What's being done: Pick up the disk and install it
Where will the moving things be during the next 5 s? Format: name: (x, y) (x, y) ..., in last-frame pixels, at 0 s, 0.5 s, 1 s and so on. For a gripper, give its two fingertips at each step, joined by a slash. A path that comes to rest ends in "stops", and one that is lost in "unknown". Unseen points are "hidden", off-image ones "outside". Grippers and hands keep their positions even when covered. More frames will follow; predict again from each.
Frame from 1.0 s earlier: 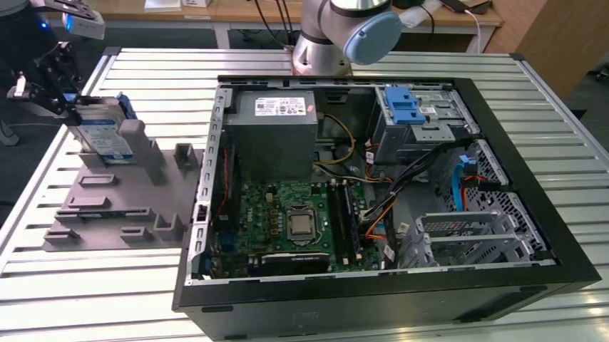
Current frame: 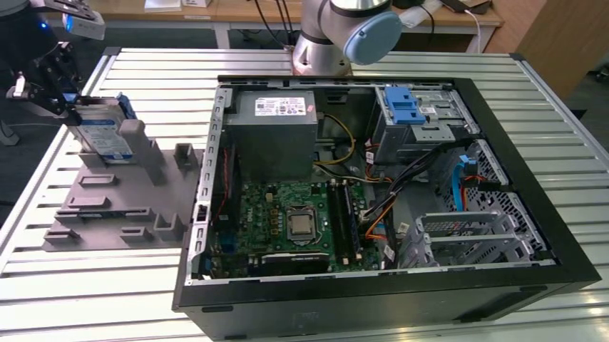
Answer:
black robot gripper: (74, 123)/(80, 107) (74, 123)/(80, 108) (74, 123)/(80, 108) (74, 123)/(80, 108) (74, 123)/(80, 108) (74, 123)/(80, 108) (74, 123)/(80, 108) (73, 121)/(79, 106) (71, 117)/(77, 102) (69, 115)/(75, 100) (67, 113)/(73, 97)

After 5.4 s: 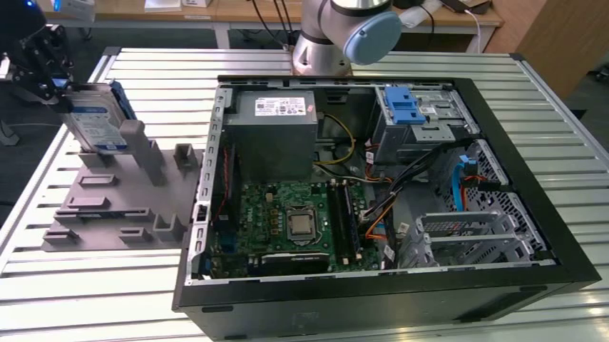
hard disk in blue caddy: (102, 120) (100, 117) (98, 113) (96, 111) (96, 110) (95, 109) stops
black robot gripper: (66, 110)/(71, 95) (63, 107)/(68, 91) (59, 104)/(65, 88) (57, 100)/(62, 84) (56, 99)/(61, 83) (55, 99)/(61, 82) stops

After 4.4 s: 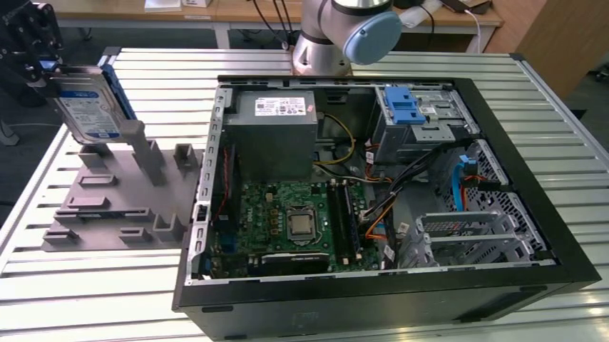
hard disk in blue caddy: (92, 105) (92, 105) (92, 105) (92, 105) (92, 105) (91, 103) (90, 101) (89, 98) (87, 95) (84, 90) (81, 85)
black robot gripper: (52, 95)/(58, 79) (52, 95)/(58, 79) (52, 95)/(58, 79) (52, 95)/(58, 79) (52, 94)/(58, 78) (50, 92)/(56, 76) (48, 89)/(54, 73) (46, 86)/(52, 70) (44, 82)/(49, 66) (40, 77)/(46, 60) (35, 71)/(41, 54)

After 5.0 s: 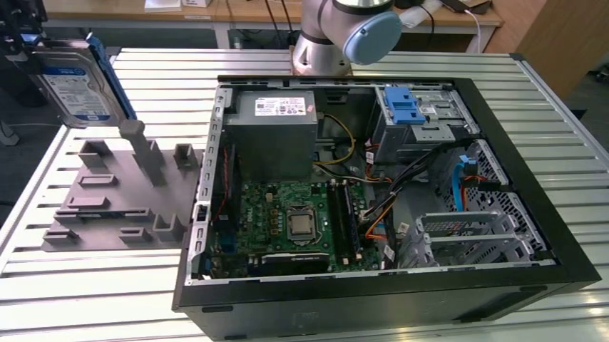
hard disk in blue caddy: (81, 85) (78, 80) (75, 75) (73, 71) (71, 67) (68, 62) (65, 57) (62, 52) (59, 48) (57, 43) (54, 39)
black robot gripper: (35, 71)/(41, 54) (32, 66)/(38, 49) (28, 61)/(34, 43) (24, 56)/(30, 38) (21, 52)/(27, 34) (17, 46)/(23, 28) (13, 41)/(20, 22) (9, 36)/(16, 17) (5, 30)/(12, 11) (2, 26)/(9, 7) outside

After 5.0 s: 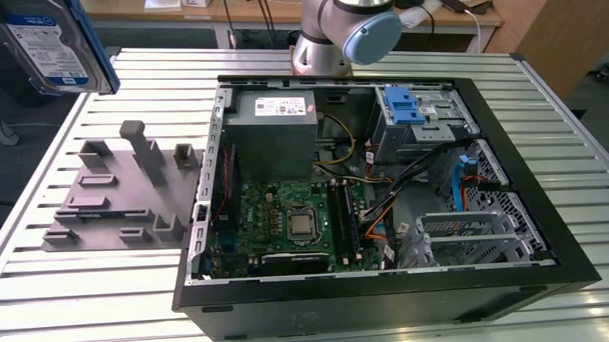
hard disk in blue caddy: (54, 39) (52, 34) (49, 28) (47, 23) (45, 19) (45, 18) (44, 19) (42, 21) (42, 22) (47, 22) (52, 23)

